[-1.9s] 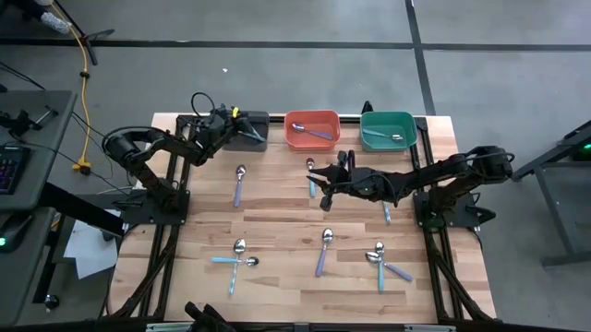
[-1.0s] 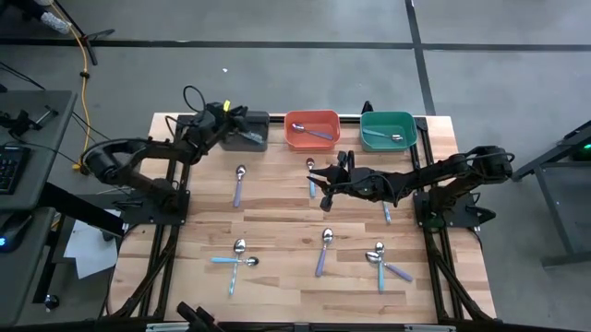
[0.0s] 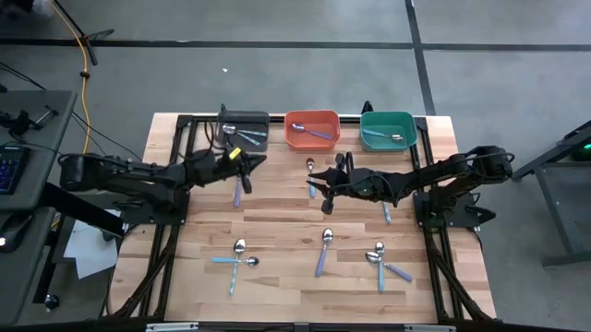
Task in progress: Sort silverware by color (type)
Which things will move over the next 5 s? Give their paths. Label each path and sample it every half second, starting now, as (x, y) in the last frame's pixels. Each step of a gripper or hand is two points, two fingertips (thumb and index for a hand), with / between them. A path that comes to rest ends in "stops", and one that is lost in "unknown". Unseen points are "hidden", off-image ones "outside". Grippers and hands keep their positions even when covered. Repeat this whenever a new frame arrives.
purple-handled spoon: (389, 267) (389, 267) (389, 267) (389, 267) (389, 267) (389, 267) (389, 265) (389, 261) (392, 255) stops
robot's left gripper: (267, 157)/(267, 157) (270, 175)/(270, 175) (275, 192)/(275, 192) (276, 192)/(276, 192) (276, 192)/(276, 192) (276, 192)/(276, 192) (276, 192)/(276, 192) (276, 192)/(276, 192) (275, 189)/(275, 189) (275, 182)/(275, 182) (275, 182)/(275, 182)
robot's right gripper: (307, 180)/(308, 176) (308, 183)/(310, 178) (348, 180)/(348, 180) (365, 193)/(368, 188) (381, 243)/(384, 234) (396, 273)/(399, 264) (395, 270)/(398, 262) (398, 264)/(398, 263) (389, 234)/(389, 234) (374, 211)/(374, 207) (387, 244)/(386, 232)

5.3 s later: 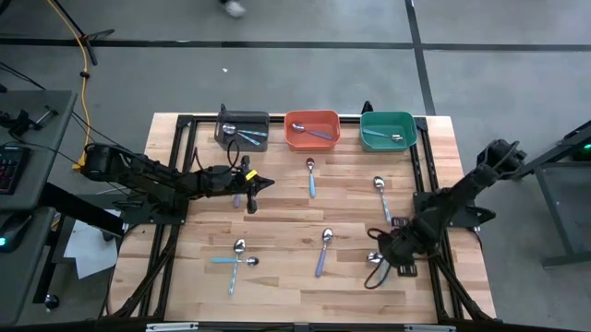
purple-handled spoon: (390, 254) (388, 255) hidden hidden hidden (312, 129) (311, 134) (311, 137) stops
robot's left gripper: (275, 182)/(275, 182) (274, 182)/(274, 182) (274, 182)/(274, 182) (274, 183)/(274, 183) (275, 188)/(275, 188) (275, 189)/(275, 189) (275, 188)/(275, 188) (275, 188)/(275, 188) (275, 188)/(275, 188) (275, 188)/(275, 188) (280, 196)/(280, 196)
robot's right gripper: (396, 260)/(395, 248) (391, 259)/(391, 251) (391, 255)/(391, 249) (393, 257)/(393, 257) (367, 228)/(367, 228) (326, 151)/(326, 151) (316, 129)/(316, 129) (315, 134)/(316, 132) (302, 124)/(302, 123) (283, 133)/(283, 133) (309, 161)/(309, 161)

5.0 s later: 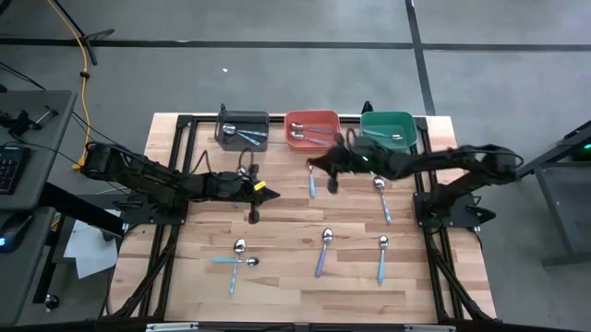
teal-handled spoon: (235, 261) (235, 261) (235, 261) (235, 261) (235, 261) (235, 261) (239, 255) (274, 226) (296, 200) (303, 196) (306, 194)
robot's left gripper: (280, 196)/(280, 196) (271, 219)/(271, 219) (244, 235)/(244, 237) (231, 247)/(230, 255) (230, 257)/(229, 265) (226, 262)/(226, 264) (234, 256)/(234, 258) (281, 239)/(281, 241) (298, 199)/(298, 201) (311, 203)/(311, 205) (311, 197)/(311, 200)
robot's right gripper: (309, 161)/(309, 161) (324, 183)/(324, 183) (324, 193)/(324, 193) (324, 195)/(324, 195) (324, 196)/(324, 196) (324, 196)/(324, 196) (325, 201)/(325, 201) (326, 203)/(326, 202) (318, 205)/(318, 196) (301, 203)/(303, 189) (301, 195)/(302, 193)

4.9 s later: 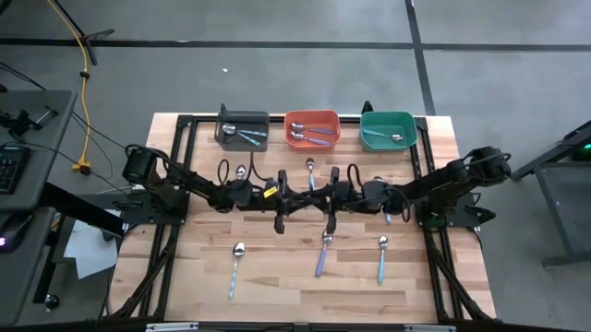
teal-handled spoon: (307, 196) (326, 170) (366, 129) hidden hidden hidden hidden (384, 129) stops
robot's right gripper: (302, 195)/(302, 194) (307, 175)/(307, 174) (366, 125)/(367, 125) (385, 123)/(385, 122) (387, 130)/(387, 130) (387, 130)/(389, 126) (382, 123)/(384, 121) (349, 158)/(349, 158) (342, 193)/(342, 193) (348, 211)/(348, 211) (379, 200)/(379, 200)

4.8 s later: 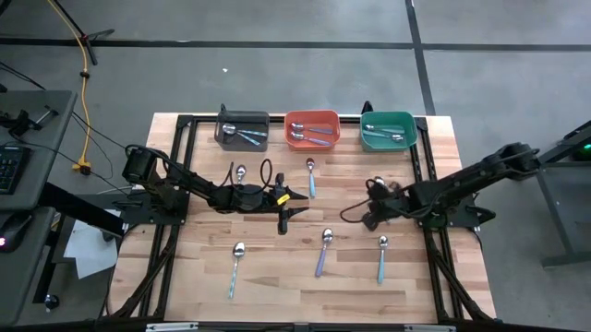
pale blue-handled spoon: (383, 199) (383, 199) (382, 198) (358, 185) (331, 181) (318, 187) (315, 183) (311, 171) (307, 160) (281, 146) (255, 133)
robot's left gripper: (308, 199)/(309, 208) (308, 199)/(309, 208) (308, 199)/(309, 208) (308, 199)/(309, 208) (308, 191)/(310, 200) (319, 189)/(320, 199) (326, 188)/(326, 199) (326, 188)/(326, 188) (313, 158)/(314, 159) (251, 120)/(251, 120) (244, 119)/(244, 119)
robot's right gripper: (367, 206)/(367, 206) (382, 195)/(387, 193) (378, 196)/(382, 193) (361, 189)/(361, 189) (326, 173)/(326, 173) (317, 189)/(317, 189) (318, 190)/(318, 190) (318, 186)/(318, 184) (320, 175)/(324, 166) stops

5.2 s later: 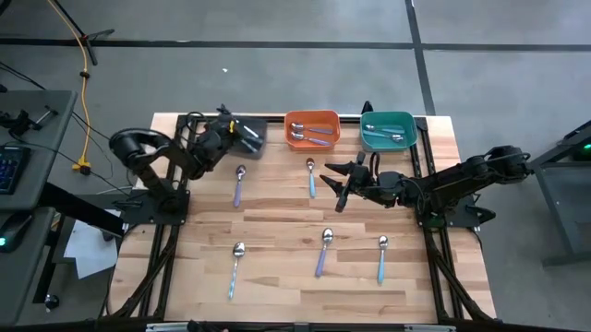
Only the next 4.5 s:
hand on the left: outside outside outside outside (196, 329)/(191, 321) (202, 315)/(198, 307) (205, 303)/(201, 295) (207, 299)/(204, 290) (208, 298)/(203, 289) (209, 314)/(204, 305)
robot's left gripper: (243, 122)/(244, 122) (250, 111)/(250, 111) (247, 111)/(248, 112) (233, 122)/(233, 123) (235, 130)/(235, 131) (238, 130)/(238, 131) (241, 120)/(241, 121) (241, 116)/(241, 117) stops

